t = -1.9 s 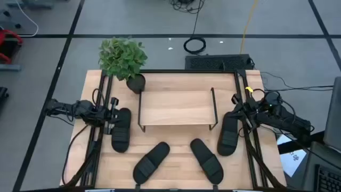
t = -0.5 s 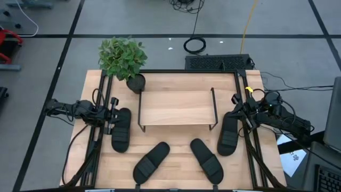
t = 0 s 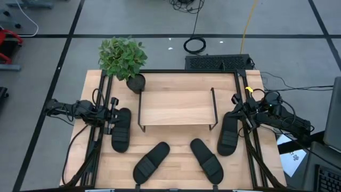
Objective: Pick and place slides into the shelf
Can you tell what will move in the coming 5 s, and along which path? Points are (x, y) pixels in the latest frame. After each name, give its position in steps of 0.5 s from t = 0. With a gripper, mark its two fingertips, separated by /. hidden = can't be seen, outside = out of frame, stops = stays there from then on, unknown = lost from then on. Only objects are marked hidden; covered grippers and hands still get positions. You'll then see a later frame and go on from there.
robot's right gripper: (228, 116)/(228, 116) (228, 116)/(228, 116) (228, 116)/(228, 116) (228, 116)/(228, 116) (228, 116)/(228, 116) (229, 115)/(229, 115) (236, 110)/(236, 110) (237, 112)/(235, 108) (232, 107)/(227, 98) (225, 145)/(219, 137) (221, 164)/(218, 156)

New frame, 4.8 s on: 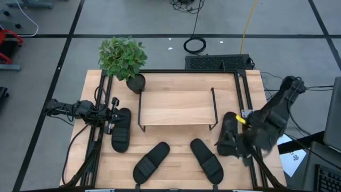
black slide sandal: (207, 162) (207, 162) (207, 162) (207, 162) (207, 161) (206, 158) (205, 152) (202, 153) (196, 161) (186, 137) (181, 116)
robot's right gripper: (220, 155)/(216, 146) (219, 167)/(217, 159) (217, 170)/(216, 162) (217, 177)/(215, 171) (213, 175)/(212, 169) (210, 169)/(210, 165) (209, 160)/(209, 158) (208, 159)/(208, 159) (204, 164)/(204, 164) (193, 144)/(193, 144) (189, 118)/(189, 118)

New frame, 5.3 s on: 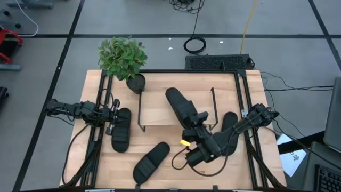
black slide sandal: (182, 109) (191, 104) (201, 100) (202, 101) stops
robot's right gripper: (188, 112)/(188, 112) (198, 106)/(198, 106) (205, 102)/(205, 102) (207, 108)/(207, 107) (207, 114)/(207, 112) (207, 117)/(209, 109) (208, 114)/(207, 107) (209, 98)/(208, 90) (207, 91)/(204, 84) (205, 93)/(203, 87) (207, 100)/(204, 95)

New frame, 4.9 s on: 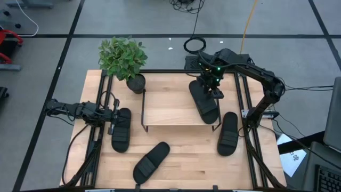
black slide sandal: (204, 102) (204, 103) (206, 105) (204, 107) (203, 109) stops
robot's right gripper: (207, 99)/(204, 94) (207, 104)/(204, 99) (206, 104)/(205, 104) (200, 101)/(200, 101) (202, 104)/(202, 104) (202, 111)/(202, 111) (202, 110)/(202, 110) (203, 110)/(203, 107) (209, 96)/(208, 91) (213, 94)/(213, 94) (216, 99)/(216, 99)

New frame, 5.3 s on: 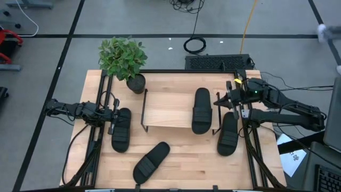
robot's left gripper: (131, 118)/(131, 119) (131, 118)/(131, 119) (131, 117)/(131, 118) (128, 125)/(128, 126) (135, 148)/(135, 149) (147, 157)/(147, 158) (144, 171)/(144, 172) (149, 170)/(149, 171) (145, 174)/(145, 175) (143, 171)/(141, 179) (143, 167)/(140, 177)
robot's right gripper: (214, 104)/(214, 104) (226, 118)/(226, 118) (224, 129)/(224, 129) (225, 130)/(225, 130) (226, 129)/(226, 129) stops

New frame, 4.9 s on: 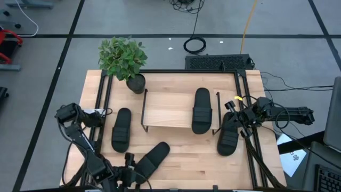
black slide sandal: (151, 163) (151, 163) (152, 161) (153, 159) (153, 159) (159, 153) (171, 130) (179, 111) (177, 105) (174, 106) (173, 107)
robot's left gripper: (143, 167)/(141, 178) (146, 168)/(142, 178) (149, 163)/(147, 172) (150, 158)/(149, 164) (152, 162)/(152, 162) (156, 155)/(156, 156) (173, 119)/(173, 119) (179, 108)/(179, 108) (176, 106)/(176, 106) (173, 106)/(173, 106) (173, 109)/(173, 109)

